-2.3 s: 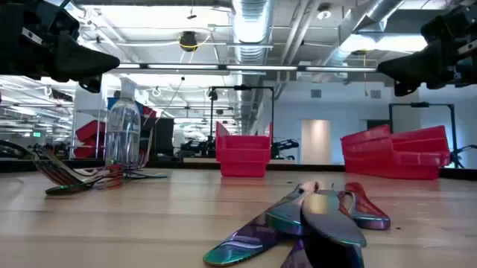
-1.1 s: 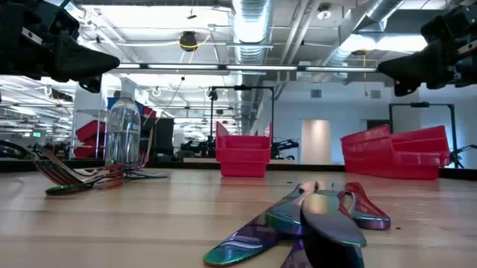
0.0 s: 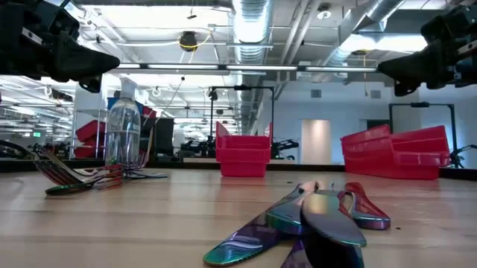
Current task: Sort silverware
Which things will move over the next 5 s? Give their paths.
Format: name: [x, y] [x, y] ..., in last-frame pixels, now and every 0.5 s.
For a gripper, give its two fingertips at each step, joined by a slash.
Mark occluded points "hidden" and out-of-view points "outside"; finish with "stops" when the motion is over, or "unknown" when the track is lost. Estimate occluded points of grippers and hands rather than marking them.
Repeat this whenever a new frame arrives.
right gripper: [378, 66]/[379, 69] [376, 66]/[377, 70] [376, 39]/[377, 43] [376, 22]/[376, 26] outside outside outside outside outside outside outside

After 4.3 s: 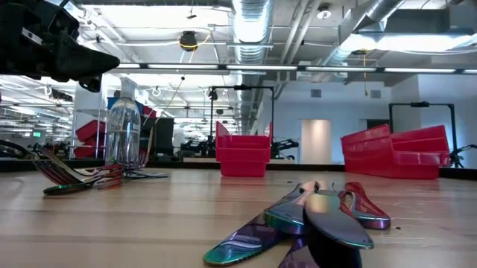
iridescent spoon: hidden hidden hidden hidden hidden hidden [447, 117] [403, 92] [389, 93] hidden hidden
right gripper: outside outside outside outside outside outside outside [376, 74]/[383, 77] [383, 92]/[389, 94] [382, 101]/[390, 104] [374, 96]/[384, 102]

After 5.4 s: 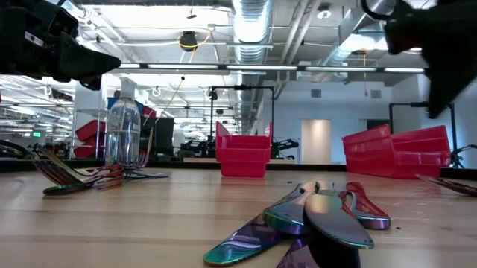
iridescent spoon: [458, 187] [458, 187] [458, 187] [456, 173] [408, 92] [382, 97] hidden hidden hidden hidden hidden
right gripper: [430, 112]/[434, 118] outside outside outside [390, 93]/[395, 96] [372, 104]/[378, 106] [370, 138]/[376, 140] [386, 99]/[392, 108] [395, 75]/[402, 89] outside outside

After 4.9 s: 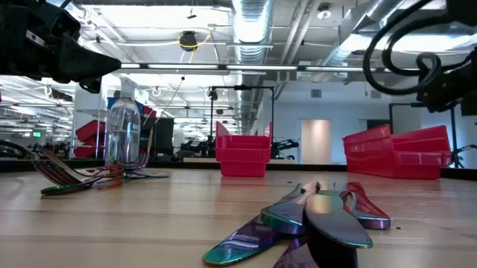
right gripper: outside outside outside outside [370, 85]/[375, 87] [405, 86]/[410, 89] [441, 86]/[445, 90] [462, 86]/[467, 91] outside outside outside

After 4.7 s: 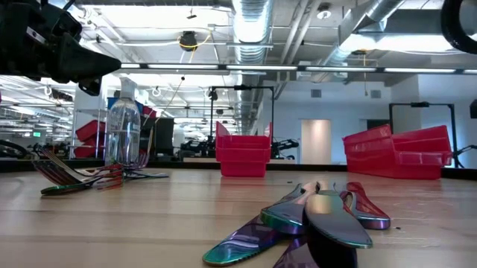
iridescent spoon: hidden hidden [421, 109] [388, 98] [391, 136] hidden hidden hidden hidden hidden hidden
iridescent knife: [364, 206] [364, 206] [364, 206] [364, 206] [364, 206] [364, 206] [364, 206] [364, 206] [364, 206] [385, 207] [399, 207]
iridescent knife: [332, 214] [332, 214] [332, 214] [332, 214] [332, 214] [332, 214] [332, 214] [332, 214] [333, 215] [347, 216] [356, 217]
iridescent knife: [292, 208] [292, 208] [292, 208] [292, 208] [292, 208] [292, 208] [292, 208] [292, 208] [292, 208] [301, 209] [307, 209]
iridescent knife: [318, 242] [318, 242] [318, 242] [318, 242] [318, 242] [318, 242] [318, 242] [318, 242] [318, 242] [301, 240] [289, 238]
left gripper: [121, 63]/[120, 66] [121, 63]/[120, 66] [121, 63]/[120, 66] [121, 63]/[120, 66] [121, 63]/[120, 66] [121, 63]/[120, 66] [121, 62]/[120, 66] [120, 62]/[119, 66] [120, 62]/[119, 65] [118, 58]/[117, 61] [152, 71]/[151, 74]
right gripper: outside outside [407, 109]/[412, 113] [376, 96]/[382, 98] [381, 136]/[388, 138] [368, 122]/[377, 125] [360, 120]/[369, 124] [359, 134]/[367, 138] [344, 164]/[351, 173] [353, 153]/[358, 161] [401, 148]/[406, 152]

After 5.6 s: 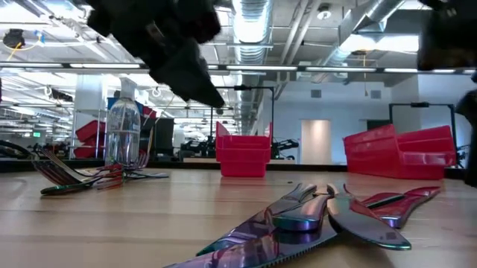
iridescent knife: [399, 207] [399, 207] [399, 207] [399, 207] [399, 207] [399, 207] [399, 207] [398, 209] [395, 211] [391, 211] [386, 210]
iridescent knife: [356, 217] [356, 217] [356, 217] [317, 212] [234, 198] [195, 193] [179, 191] stops
iridescent knife: [307, 209] [308, 209] [308, 209] [284, 209] [240, 202] [218, 196] [209, 194] stops
iridescent knife: [259, 223] [259, 223] [259, 223] [234, 220] [195, 212] [174, 204] [164, 200] stops
iridescent knife: [289, 238] [289, 238] [289, 238] [280, 238] [181, 232] [151, 221] [148, 213] stops
left gripper: [224, 103]/[221, 106] [305, 138]/[301, 142] [386, 173]/[381, 179] [363, 187]/[357, 193] [305, 190]/[299, 194] [318, 162]/[313, 166] [349, 161]/[343, 166] [374, 188]/[368, 192] [379, 183]/[374, 187] [357, 184]/[352, 188] [335, 185]/[329, 189]
right gripper: [467, 182]/[474, 186] [460, 188]/[469, 192] [452, 194]/[463, 198] [449, 195]/[460, 199] [449, 195]/[460, 199] [449, 195]/[460, 199] [445, 194]/[458, 198] [415, 191]/[427, 196] [375, 187]/[386, 193] [367, 184]/[381, 191] [359, 180]/[376, 190]

